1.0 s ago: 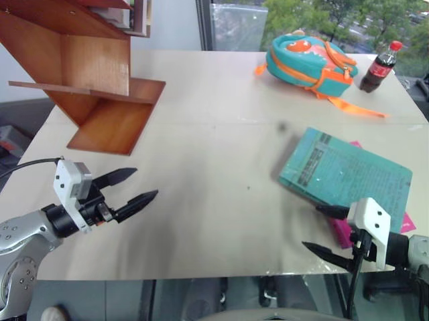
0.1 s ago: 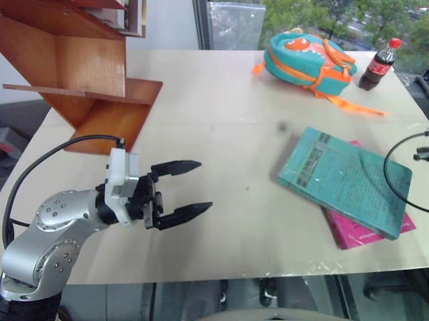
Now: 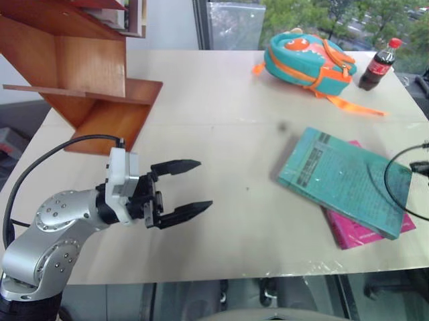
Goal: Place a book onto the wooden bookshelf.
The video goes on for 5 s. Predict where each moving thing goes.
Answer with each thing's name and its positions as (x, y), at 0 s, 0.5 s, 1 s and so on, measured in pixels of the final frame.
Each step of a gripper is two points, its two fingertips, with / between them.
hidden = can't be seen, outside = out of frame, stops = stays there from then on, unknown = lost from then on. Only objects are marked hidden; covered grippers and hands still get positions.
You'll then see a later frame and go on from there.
teal book: (347, 179) (344, 177) (297, 171) (290, 169) (284, 170) (282, 172) (280, 173) (280, 173) (281, 172) (259, 153) (202, 99)
pink book: (354, 193) (350, 191) (313, 189) (305, 189) (302, 190) stops
left gripper: (201, 163)/(212, 202) (196, 163)/(210, 200) (196, 162)/(209, 199) (194, 164)/(208, 199) (194, 165)/(209, 201) (194, 168)/(209, 202) (192, 170)/(210, 195) (219, 180)/(223, 177) (250, 175)/(257, 168) (240, 157)/(246, 153) (184, 108)/(187, 103)
right gripper: (409, 165)/(410, 168) (389, 189)/(390, 193) (337, 187)/(338, 190) (363, 192)/(363, 194) (343, 171)/(343, 173) (319, 156)/(320, 159) (339, 165)/(334, 169) (349, 177)/(333, 219) (340, 174)/(320, 218) (334, 165)/(313, 207) (319, 148)/(301, 188)

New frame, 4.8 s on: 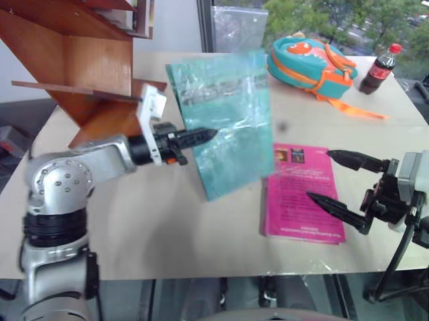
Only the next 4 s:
teal book: (225, 124) (168, 63) (126, 49) (90, 33) (77, 56) (70, 89) (73, 83) stops
left gripper: (213, 135)/(218, 132) (141, 68)/(140, 59) (96, 56)/(95, 38) (53, 41)/(51, 17) (37, 61)/(26, 27) (30, 92)/(7, 45) (113, 99)/(111, 79) (143, 86)/(152, 88) (189, 136)/(204, 142)
right gripper: (326, 152)/(306, 193) (307, 141)/(292, 180) (300, 135)/(285, 174) (295, 130)/(281, 168) (286, 121)/(273, 162) (276, 111)/(263, 155) (283, 104)/(270, 147) (294, 98)/(277, 142) (312, 136)/(294, 168)

